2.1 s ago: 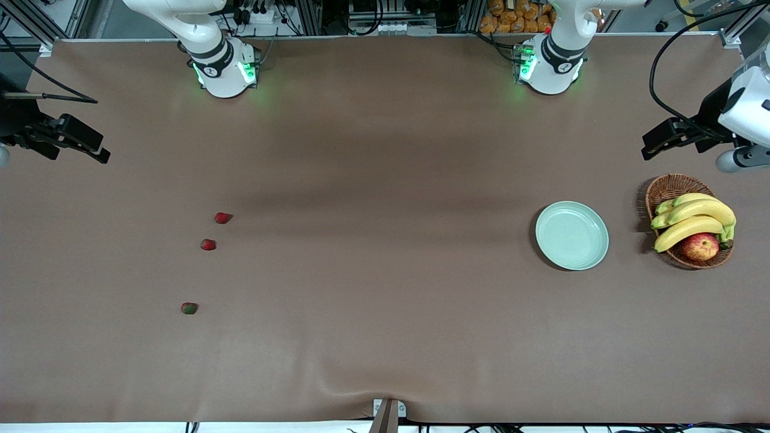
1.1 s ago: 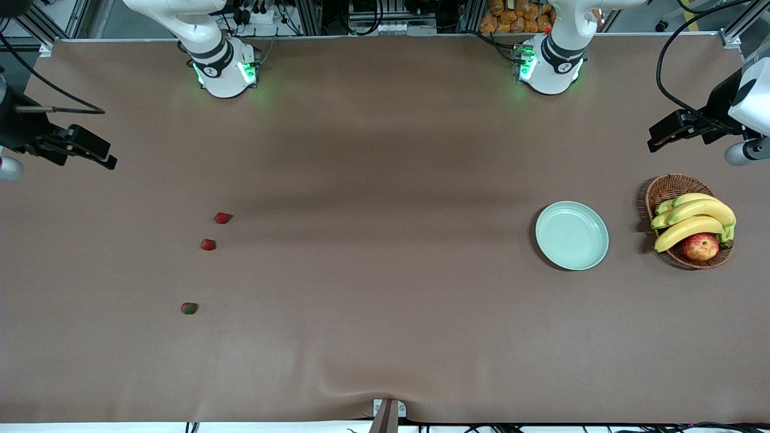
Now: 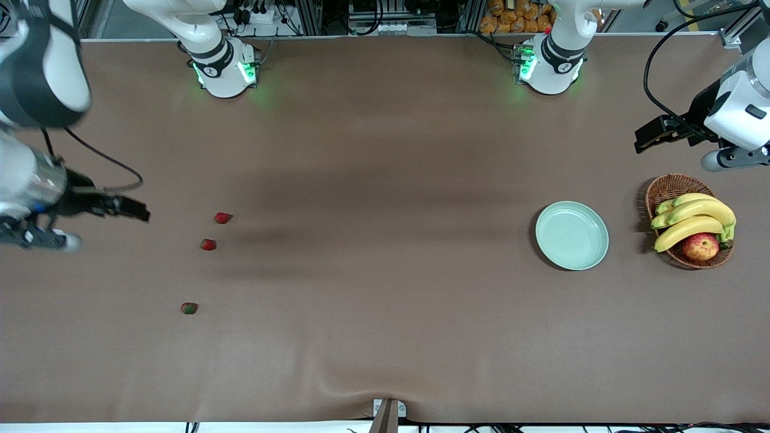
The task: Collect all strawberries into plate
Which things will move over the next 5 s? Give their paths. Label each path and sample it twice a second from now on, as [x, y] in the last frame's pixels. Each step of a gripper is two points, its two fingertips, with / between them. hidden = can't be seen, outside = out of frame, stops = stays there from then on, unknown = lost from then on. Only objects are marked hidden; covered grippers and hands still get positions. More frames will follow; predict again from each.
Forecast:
strawberry with green top: [189, 308] [189, 308] [189, 308] hidden hidden hidden hidden hidden hidden [398, 263] [417, 249]
robot's left gripper: [639, 150]/[687, 142] [636, 150]/[684, 143] [630, 150]/[677, 143] [627, 150]/[675, 144] [622, 150]/[669, 144] [620, 148]/[667, 141] [620, 147]/[667, 140] [619, 149]/[665, 142] [617, 149]/[663, 143] [602, 145]/[648, 140] [572, 137]/[618, 134]
robot's right gripper: [106, 212]/[146, 216] [134, 280]/[169, 284] [146, 297]/[177, 301] [164, 311]/[188, 314] [175, 313]/[195, 315] [180, 311]/[196, 312] [182, 308]/[192, 308] [208, 304]/[218, 307] [276, 295]/[284, 301] [356, 277]/[363, 285] [419, 241]/[426, 248]

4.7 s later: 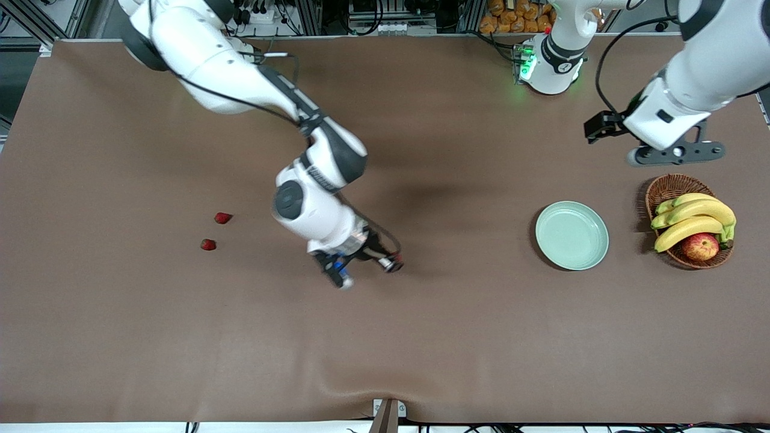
strawberry with green top: [398, 263] [434, 236] [443, 246] [445, 254] [444, 254] [444, 254] hidden hidden hidden hidden hidden
robot's left gripper: [590, 140]/[637, 137] [563, 135]/[609, 133] [556, 134]/[601, 133] [540, 140]/[584, 139] [499, 177]/[538, 171] [478, 215]/[506, 194] [453, 250]/[466, 221] [445, 264]/[453, 235] [445, 264]/[453, 237] [445, 261]/[450, 243] [452, 263]/[454, 253]
robot's right gripper: [394, 258]/[401, 266] [430, 234]/[437, 241] [434, 227]/[446, 238] [409, 231]/[429, 252] [334, 249]/[356, 273] [212, 246]/[241, 263] [161, 253]/[192, 265] [172, 260]/[193, 266] [191, 251]/[210, 255] [198, 247]/[212, 250] [201, 248]/[209, 250]

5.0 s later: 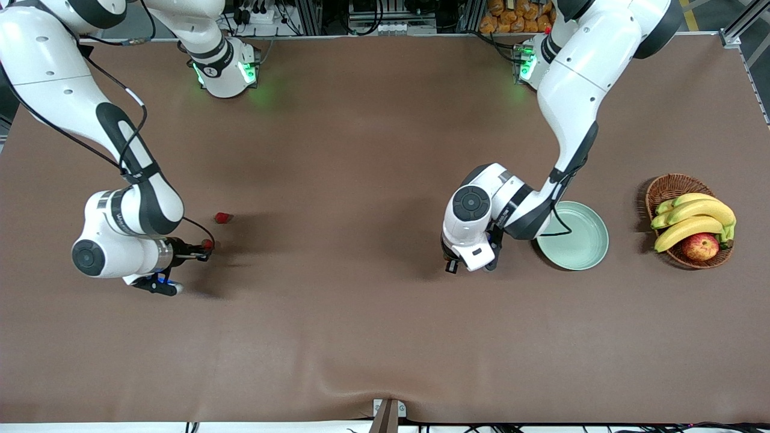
red strawberry: [208, 244] [243, 247] [277, 249] [340, 248] [405, 231] [438, 224] [435, 214] [430, 205] hidden hidden hidden
robot's left gripper: [453, 263]/[455, 254] [490, 242]/[494, 232] [534, 214]/[540, 205] [562, 221]/[572, 215] [563, 233]/[573, 229] [566, 238]/[593, 230] [543, 235]/[574, 222] [505, 230]/[534, 214] [452, 218]/[477, 199] [426, 213]/[446, 190] [423, 209]/[436, 187]
robot's right gripper: [200, 248]/[209, 250] [204, 254]/[212, 256] [262, 252]/[270, 257] [332, 249]/[338, 256] [403, 232]/[408, 239] [434, 222]/[439, 228] [434, 219]/[450, 236] [387, 233]/[408, 254] [291, 236]/[318, 256] [215, 232]/[247, 245] [188, 232]/[217, 240]

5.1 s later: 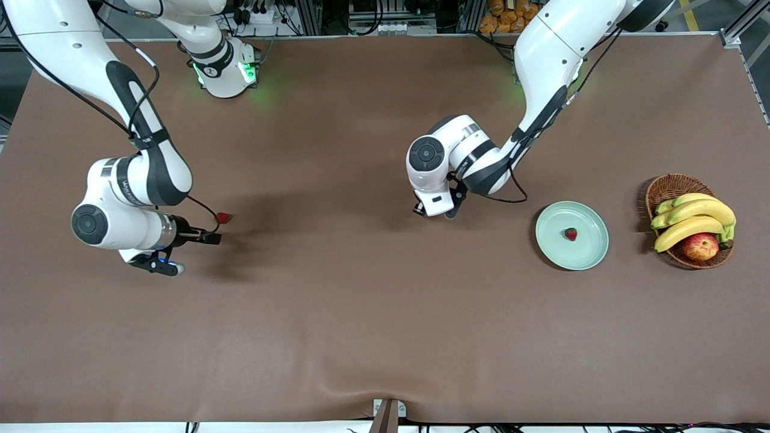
red strawberry: [223, 218] [223, 218] [223, 218] hidden hidden hidden hidden hidden hidden hidden [455, 225]
robot's left gripper: [425, 209]/[435, 189] [427, 211]/[433, 190] [428, 211]/[433, 191] [429, 209]/[432, 194] [437, 219]/[439, 209] [480, 217]/[483, 206] [535, 216]/[543, 208] [561, 220]/[572, 214] [559, 227]/[572, 220] [548, 233]/[579, 217] [533, 229]/[563, 212]
robot's right gripper: [189, 230]/[218, 237] [196, 223]/[221, 227] [202, 219]/[224, 223] [210, 215]/[228, 218] [215, 217]/[225, 219] [215, 227]/[224, 229] [286, 232]/[294, 238] [369, 223]/[377, 231] [432, 214]/[438, 222] [444, 216]/[449, 224] [429, 211]/[445, 234]

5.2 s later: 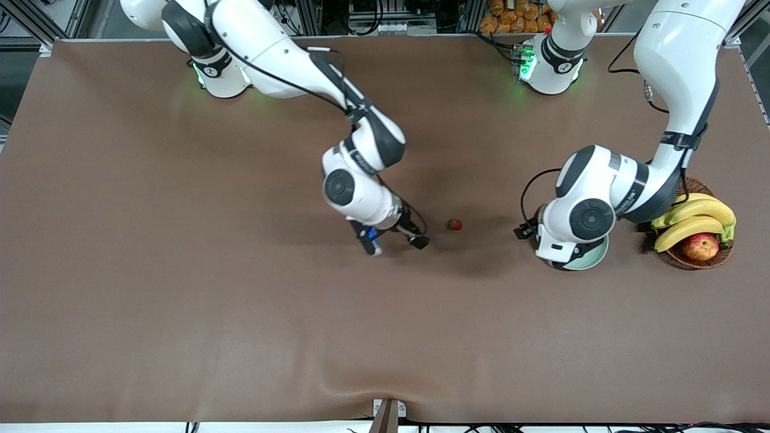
robot's left gripper: [524, 228]/[553, 210] [482, 235]/[507, 213] [454, 243]/[472, 217] [450, 244]/[464, 217] [449, 239]/[462, 212] [453, 236]/[462, 218] [452, 233]/[458, 221] [456, 235]/[461, 226] [484, 242]/[490, 233] [518, 246]/[525, 238] [549, 242]/[558, 235]
robot's right gripper: [410, 216]/[426, 240] [354, 230]/[375, 256] [280, 231]/[304, 254] [202, 232]/[231, 247] [126, 213]/[162, 218] [82, 175]/[124, 178] [66, 146]/[110, 148] [40, 158]/[86, 163] [32, 154]/[79, 159] stops

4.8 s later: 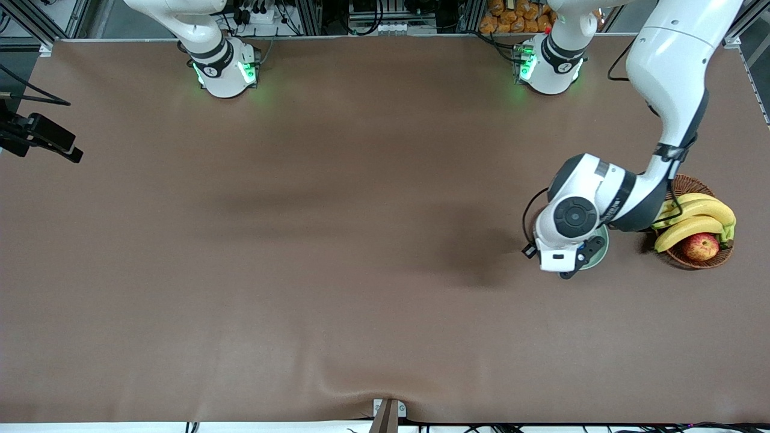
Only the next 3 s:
robot's left gripper: [535, 245]/[543, 236] [565, 242]/[576, 234] [575, 245]/[606, 225] [562, 235]/[598, 214] [595, 213]/[640, 199] [606, 182]/[655, 173] [656, 171]/[708, 167]

